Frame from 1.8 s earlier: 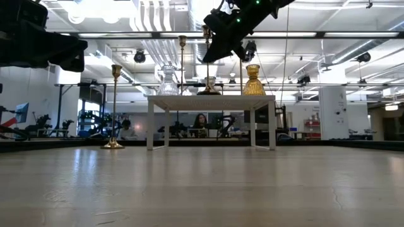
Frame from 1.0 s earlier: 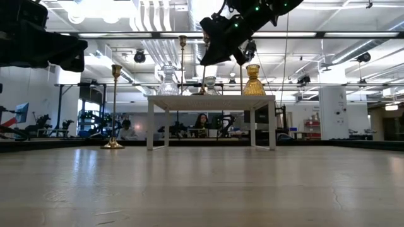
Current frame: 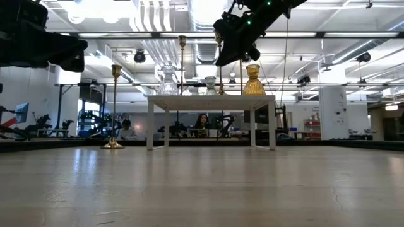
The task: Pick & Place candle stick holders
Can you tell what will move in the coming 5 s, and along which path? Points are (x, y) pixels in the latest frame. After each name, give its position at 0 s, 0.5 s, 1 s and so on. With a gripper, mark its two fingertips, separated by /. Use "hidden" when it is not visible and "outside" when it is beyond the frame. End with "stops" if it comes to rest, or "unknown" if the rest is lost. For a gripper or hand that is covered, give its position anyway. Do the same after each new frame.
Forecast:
robot's right gripper: (216, 65)/(217, 65) (218, 66)/(218, 66) (218, 66)/(218, 66) (216, 65)/(220, 66) (215, 59)/(222, 62) (253, 30)/(257, 35) (302, 32)/(302, 32) (314, 21)/(314, 21) (317, 35)/(317, 35) (312, 60)/(312, 60) (312, 64)/(312, 64)

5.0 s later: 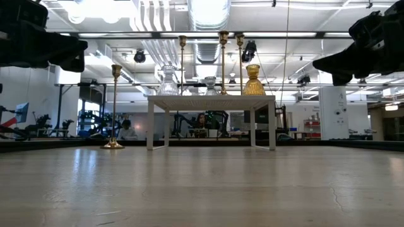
tall brass candlestick holder: (114, 107) (114, 107) (114, 107) (114, 107) (114, 107) (114, 107) (114, 107) (116, 99) (122, 79) (126, 41) (150, 7)
robot's left gripper: (86, 48)/(79, 45) (100, 44)/(97, 39) (103, 77)/(104, 75) (99, 98)/(105, 98) (104, 101)/(112, 100) (108, 101)/(116, 101) (113, 102)/(122, 101) (118, 105)/(121, 104) (125, 93)/(126, 93) (125, 31)/(125, 31) outside

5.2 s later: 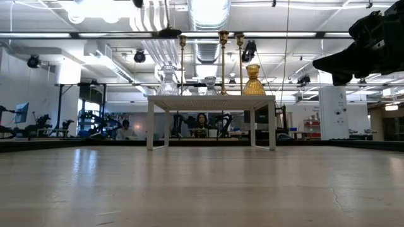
tall brass candlestick holder: (165, 3) (183, 11) (191, 25) (193, 39) (194, 48) (194, 52) (194, 54) stops
robot's left gripper: outside (186, 3)/(185, 2) (194, 18)/(194, 18) (196, 31)/(196, 31) (196, 43)/(196, 42) (199, 49)/(199, 48) (198, 49)/(198, 49) (198, 52)/(198, 52) stops

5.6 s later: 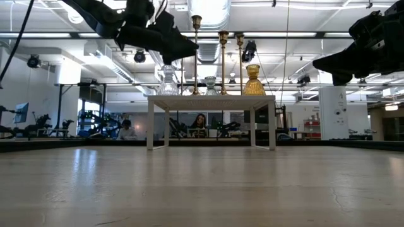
robot's left gripper: (195, 51)/(196, 45) (186, 45)/(186, 39) (170, 22)/(170, 15) outside outside (91, 9)/outside (90, 40)/(73, 34) (89, 41)/(72, 34) (96, 46)/(82, 37) (98, 46)/(86, 37) (98, 46)/(86, 37)

